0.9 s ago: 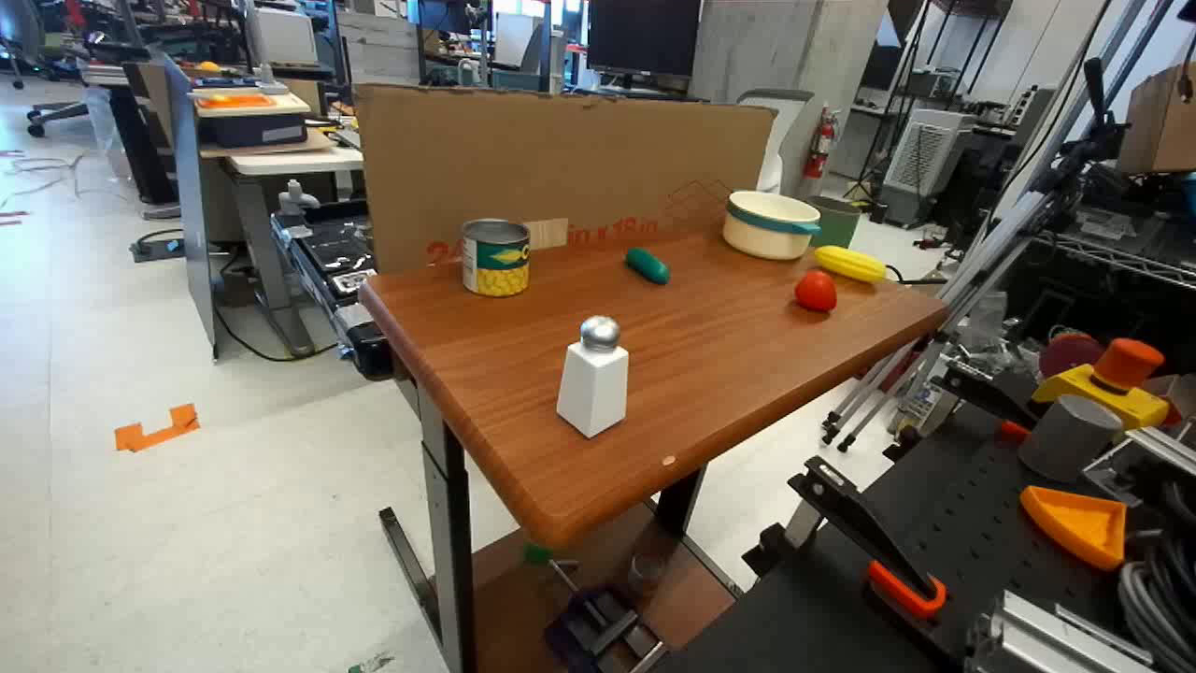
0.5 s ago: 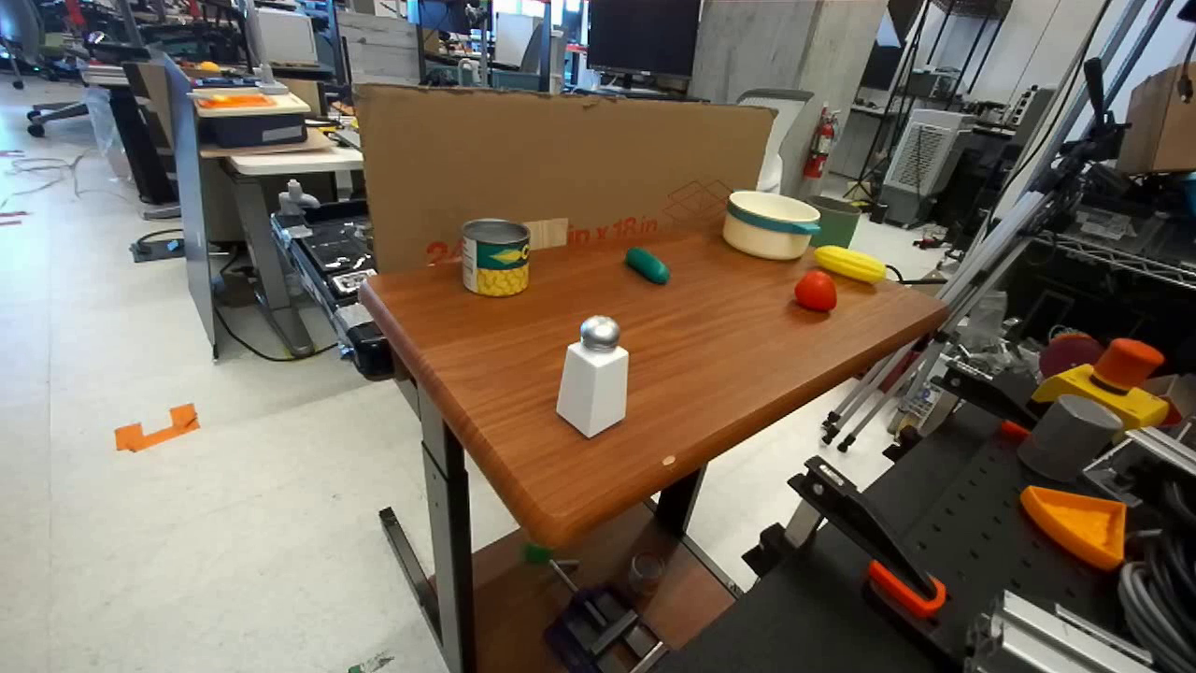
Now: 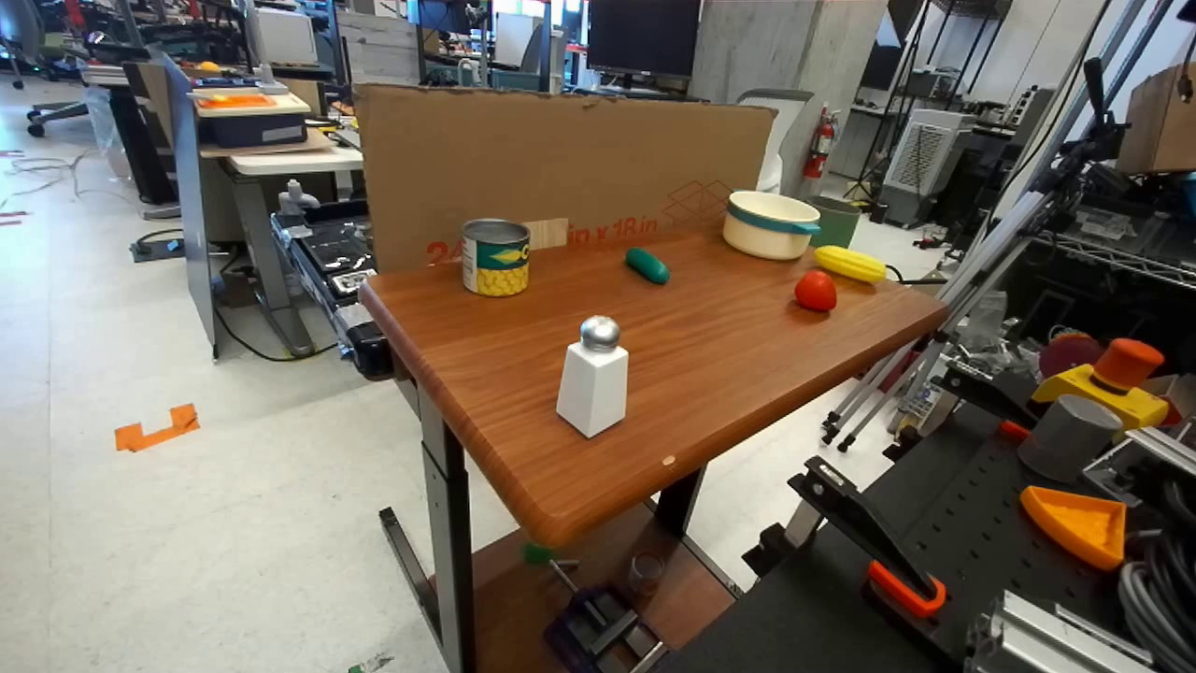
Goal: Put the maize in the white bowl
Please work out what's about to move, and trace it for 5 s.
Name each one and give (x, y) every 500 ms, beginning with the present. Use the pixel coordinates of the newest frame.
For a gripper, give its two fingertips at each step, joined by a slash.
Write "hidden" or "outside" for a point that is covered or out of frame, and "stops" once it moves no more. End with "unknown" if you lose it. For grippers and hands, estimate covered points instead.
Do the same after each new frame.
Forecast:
yellow toy corn cob: (850, 264) (850, 264) (850, 264) (850, 264) (850, 264) (850, 264) (851, 264) (862, 264) (875, 206) (860, 131) (819, 133)
gripper: outside (1134, 57)/(1088, 64) (1008, 135)/(966, 148) (909, 195)/(875, 212) (870, 229)/(846, 247) (866, 249)/(852, 273) (868, 269)/(859, 288) (879, 273)/(874, 287) (903, 234)/(896, 247) (875, 141)/(862, 153) (835, 143)/(820, 155)

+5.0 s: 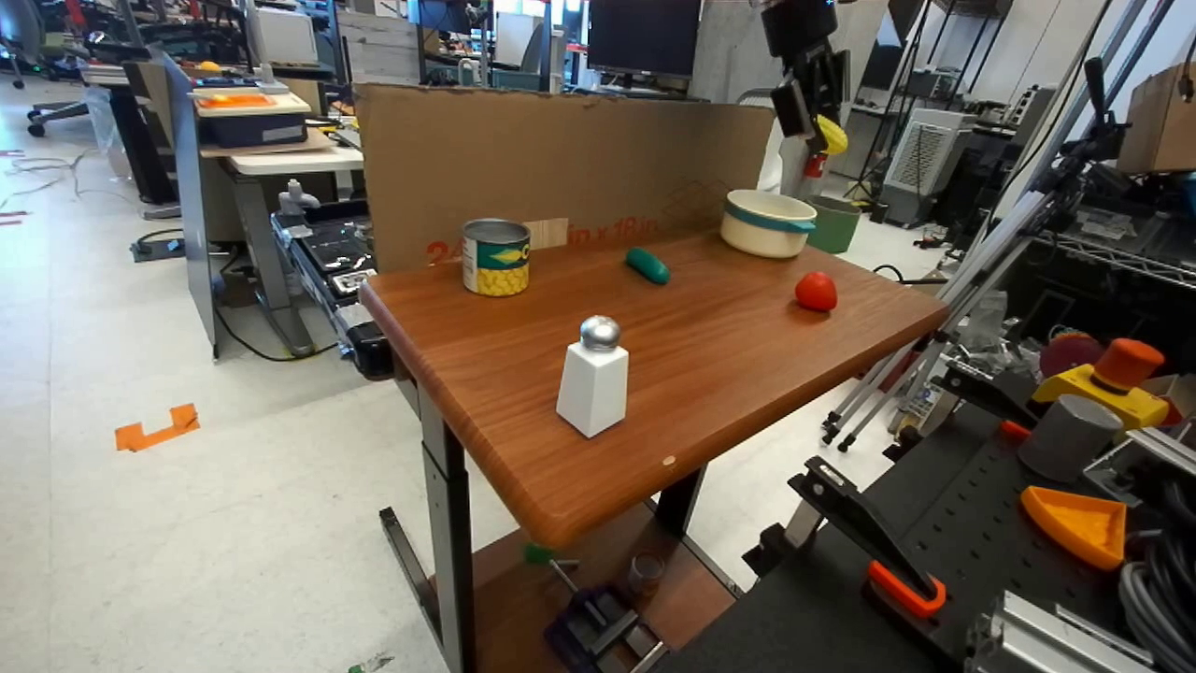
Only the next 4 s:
yellow toy corn cob: (819, 133) (789, 161) (785, 178) (783, 195) (779, 194) (776, 194) (775, 211) hidden hidden
gripper: (835, 143)/(820, 155) (808, 173)/(792, 186) (802, 199)/(786, 214) (804, 205)/(788, 219) (800, 203)/(784, 218) (796, 204)/(780, 219) (800, 194)/(771, 220) (797, 170)/(766, 193) (803, 161)/(772, 179)

